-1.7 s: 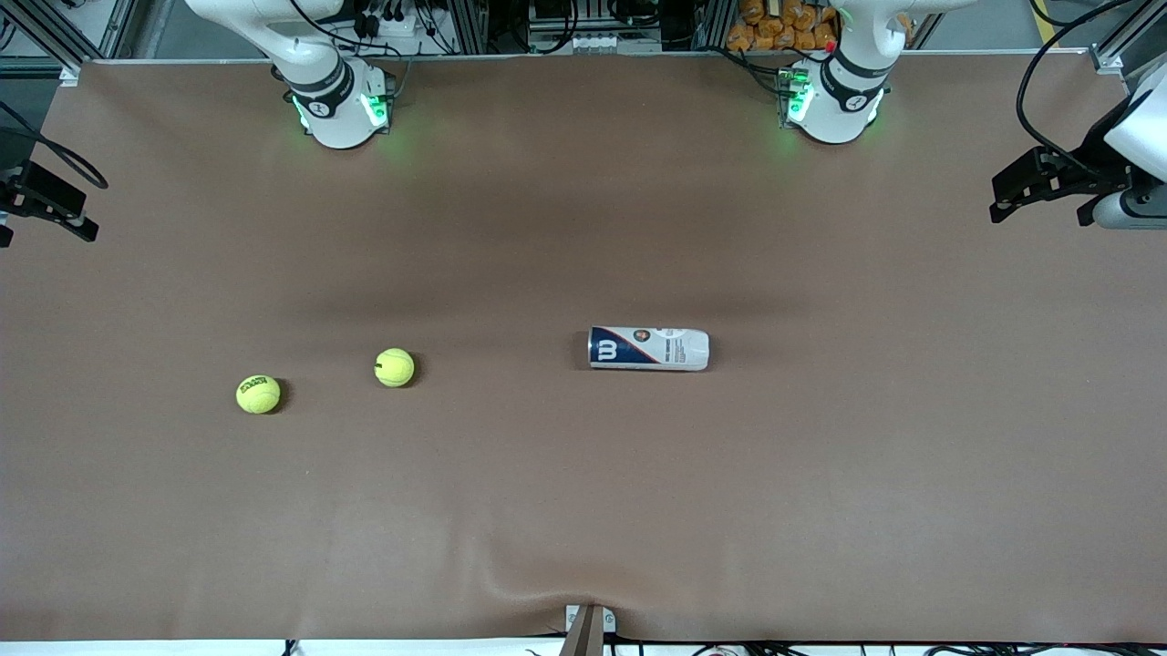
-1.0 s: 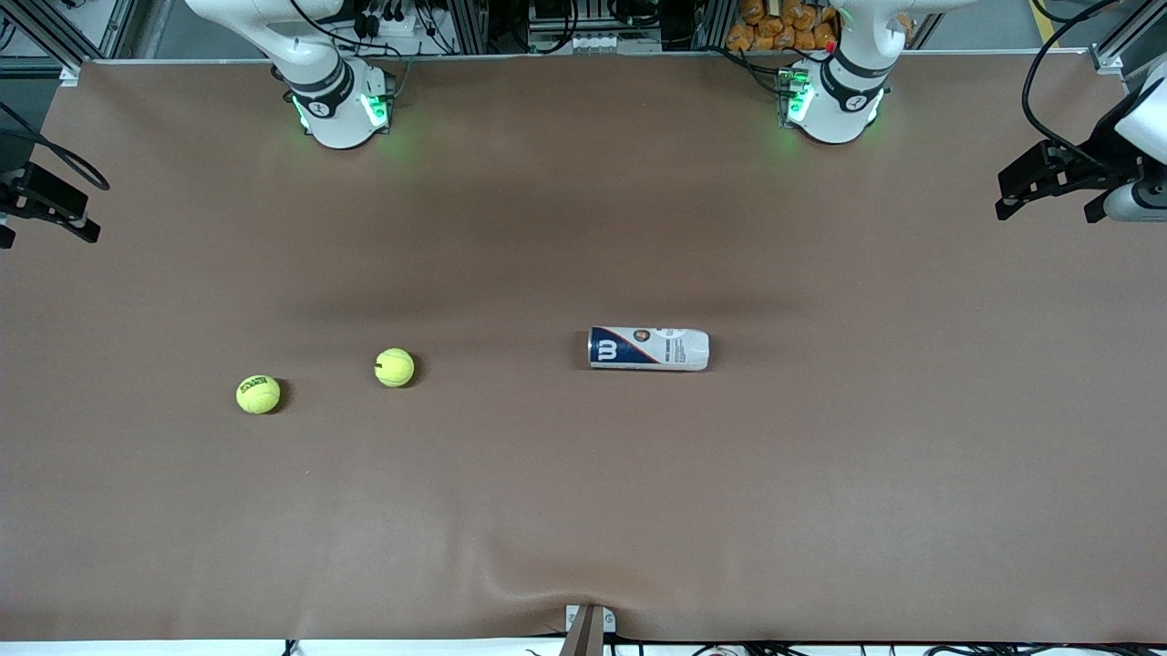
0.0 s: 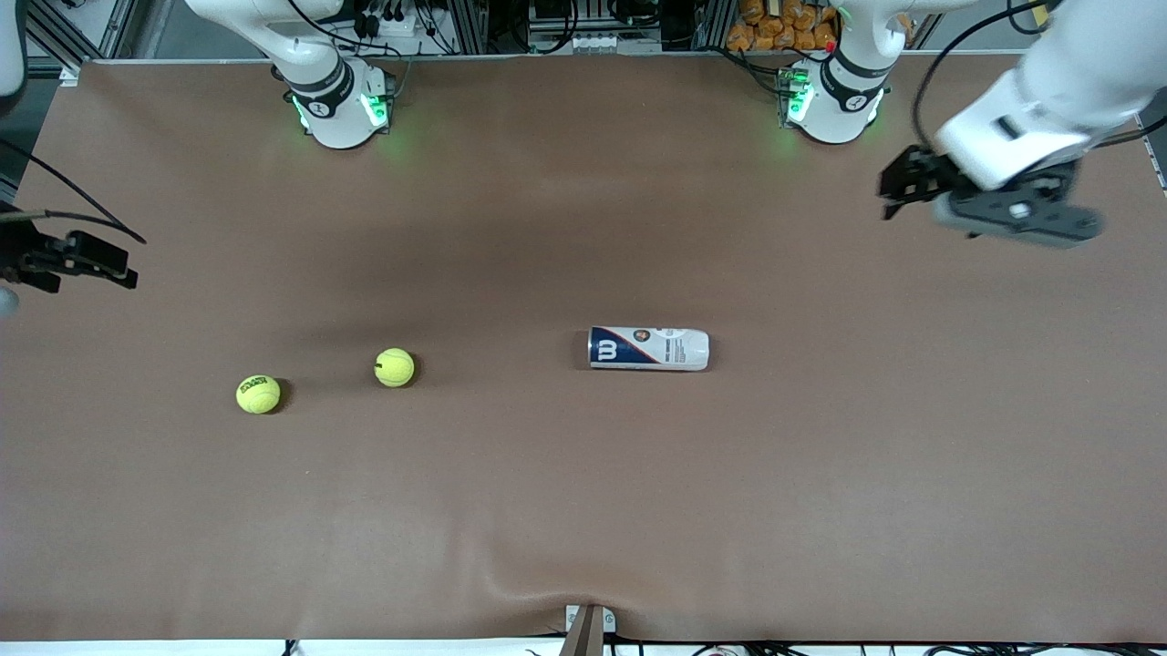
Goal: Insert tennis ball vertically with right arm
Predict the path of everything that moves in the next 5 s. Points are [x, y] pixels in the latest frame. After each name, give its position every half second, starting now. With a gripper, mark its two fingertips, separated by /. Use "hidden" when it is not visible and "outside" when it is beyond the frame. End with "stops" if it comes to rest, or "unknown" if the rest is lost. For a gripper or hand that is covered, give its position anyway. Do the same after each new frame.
robot's left gripper: [889, 215]/[967, 230] [751, 243]/[815, 273] [658, 265]/[707, 303] [628, 295]/[658, 342] [611, 298]/[630, 345] [604, 315]/[615, 361] [600, 320]/[605, 366] stops
robot's right gripper: [62, 286]/[133, 282] [85, 316]/[152, 313] [105, 347]/[167, 346] [149, 377]/[205, 376] [187, 391]/[239, 391] [207, 405]/[257, 403] [223, 403]/[271, 401] [235, 396]/[281, 393] [232, 396]/[279, 393] [240, 396]/[276, 393] [242, 398]/[274, 394]

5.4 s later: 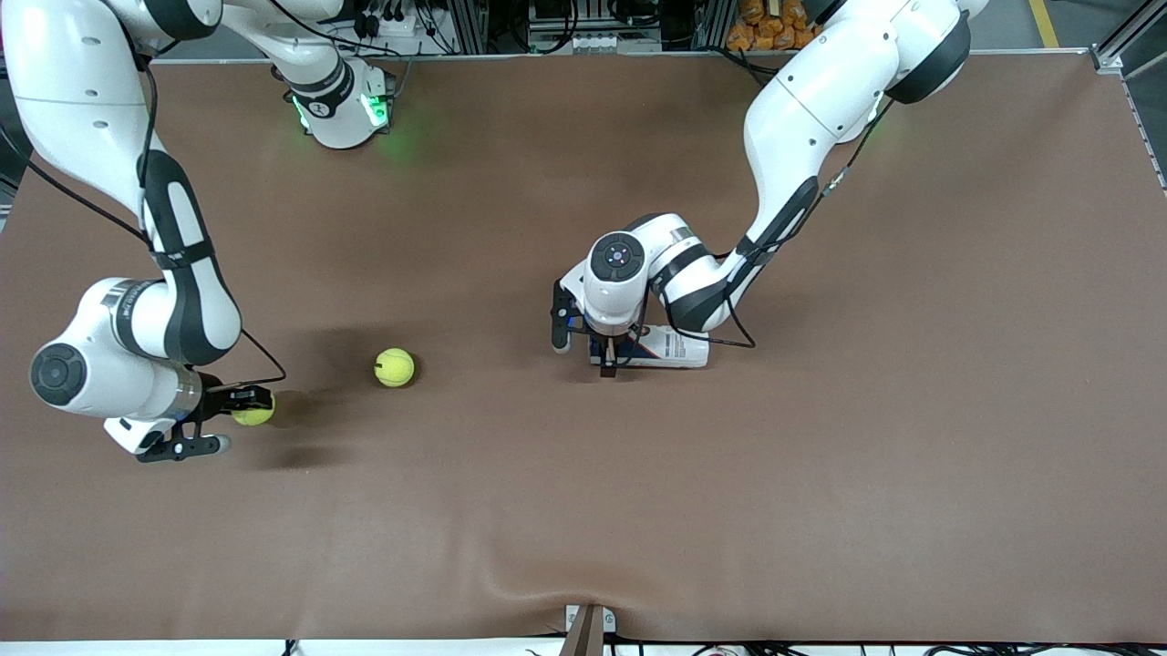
white and blue tennis ball can: [647, 346] [646, 347] [644, 348] [639, 347] [618, 338] [588, 322] [564, 312] [549, 308] [532, 304] [516, 298] [504, 293]
robot's left gripper: [606, 329]/[606, 367] [605, 329]/[606, 367] [601, 334]/[601, 367] [594, 332]/[594, 367] [566, 325]/[569, 359] [533, 312]/[543, 345] [512, 316]/[529, 347] [497, 319]/[522, 346] [483, 320]/[513, 340] [474, 318]/[508, 331] [466, 318]/[504, 326]
robot's right gripper: [234, 409]/[267, 404] [220, 424]/[257, 416] [220, 430]/[259, 419] [226, 435]/[267, 422] [224, 432]/[265, 419] stops

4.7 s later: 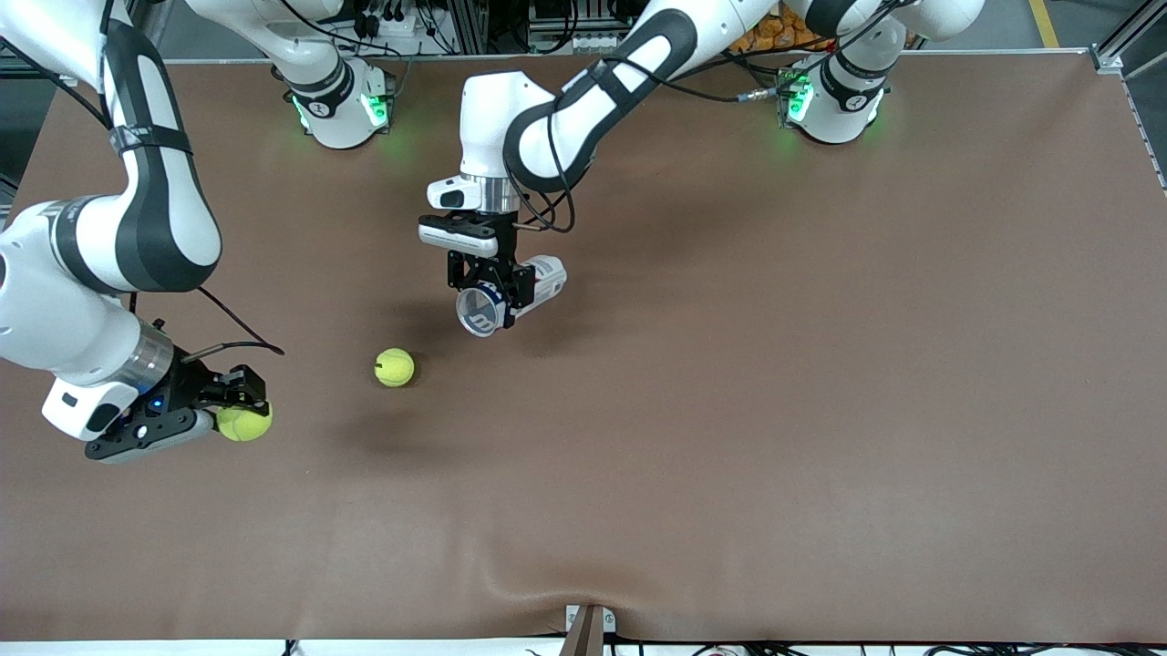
yellow tennis ball: [243, 415] [243, 415] [243, 415] [243, 415] [243, 415] [243, 415] [243, 415] [247, 413] [263, 406] [320, 380] [406, 346]
white and blue tennis ball can: [511, 295] [500, 292] [499, 304] [499, 317] [506, 333] [512, 338] [516, 341] stops
robot's left gripper: [470, 316]/[506, 328] [462, 315]/[501, 321] [460, 325]/[504, 328] [469, 340]/[514, 342] [477, 351]/[523, 351] [483, 350]/[529, 349] [491, 352]/[537, 350] stops
robot's right gripper: [223, 424]/[264, 410] [223, 424]/[264, 410] [223, 424]/[264, 410] [223, 424]/[264, 410] [223, 424]/[263, 410] [223, 424]/[263, 410] [222, 424]/[263, 410] [223, 423]/[263, 410] [241, 416]/[280, 403] [303, 385]/[342, 377] [401, 342]/[441, 341]

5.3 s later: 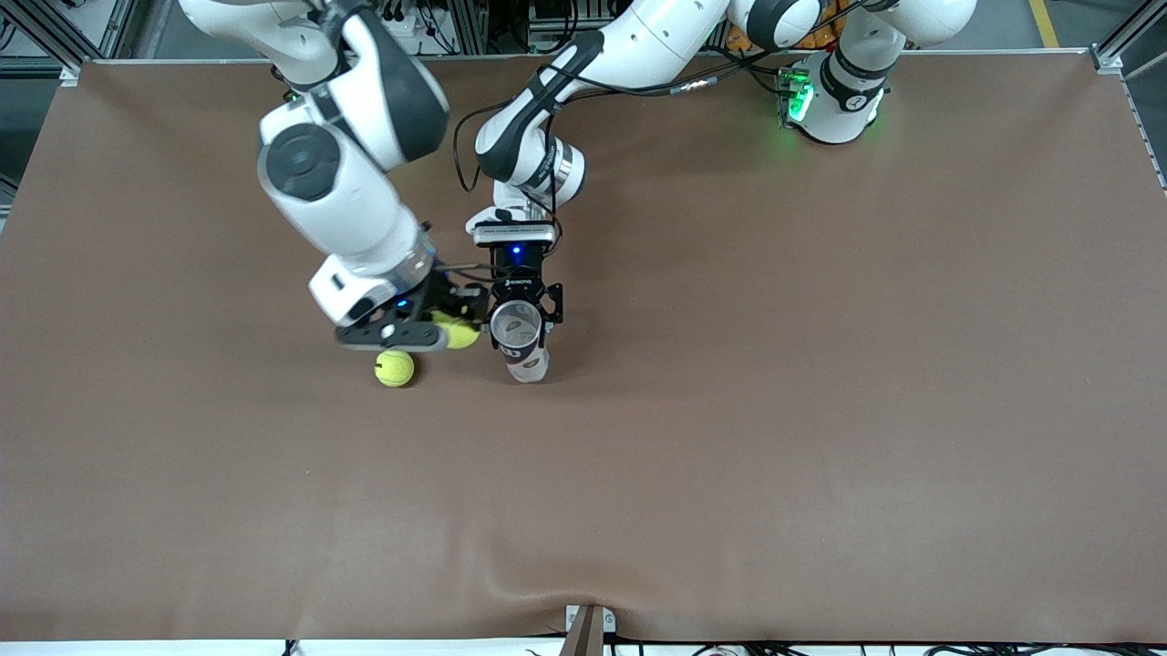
yellow tennis ball: [456, 326] [488, 325] [502, 330] [511, 329] [518, 336] [523, 347] [527, 357] stops
robot's right gripper: [434, 324]/[475, 325] [476, 312]/[517, 313] [482, 330]/[522, 330] [486, 329]/[526, 329] [495, 325]/[535, 325] [486, 324]/[541, 323] [468, 332]/[526, 333] [368, 371]/[426, 372] [354, 375]/[408, 376] [354, 380]/[403, 380] [362, 372]/[410, 372]

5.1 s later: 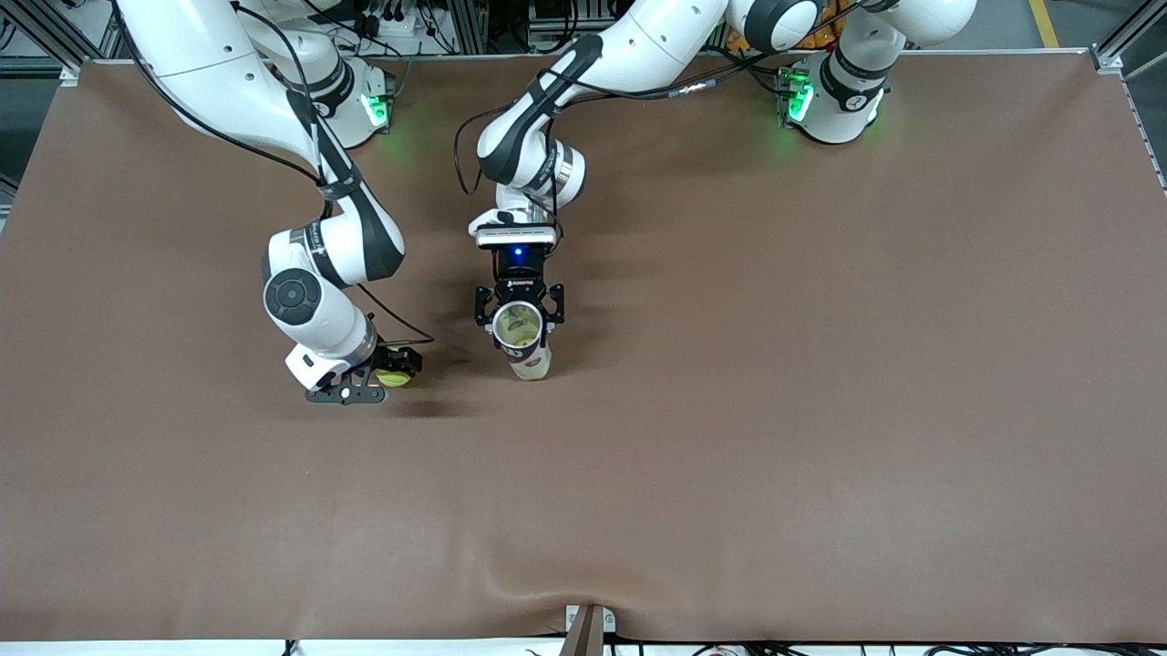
yellow tennis ball: [394, 368] [393, 369] [396, 376] [425, 361] [488, 325] [514, 321] [518, 327] [519, 333] stops
robot's right gripper: [363, 372]/[410, 372] [374, 371]/[410, 371] [378, 381]/[412, 379] [399, 374]/[438, 370] [469, 326]/[509, 327] [503, 308]/[543, 309] [501, 321]/[540, 323] [491, 325]/[541, 328] [471, 335]/[528, 339] [365, 361]/[425, 364] [193, 323]/[262, 322]

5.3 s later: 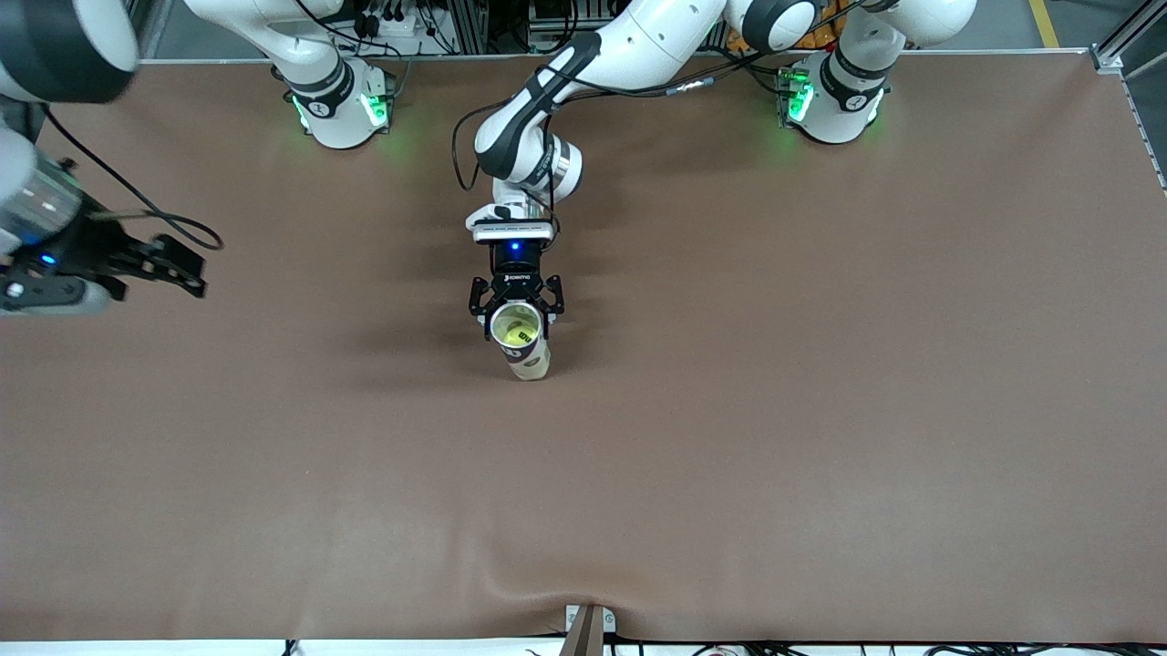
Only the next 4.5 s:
robot's left gripper: [490, 340]/[544, 339] [498, 339]/[550, 337] [499, 321]/[549, 318] [497, 296]/[546, 292] [487, 270]/[536, 263] [476, 255]/[524, 245] [465, 242]/[515, 234] [471, 207]/[532, 208] [549, 207]/[627, 218] [779, 226]/[866, 235]
robot's right gripper: [128, 294]/[200, 291] [66, 254]/[142, 250] [60, 246]/[136, 242] stops

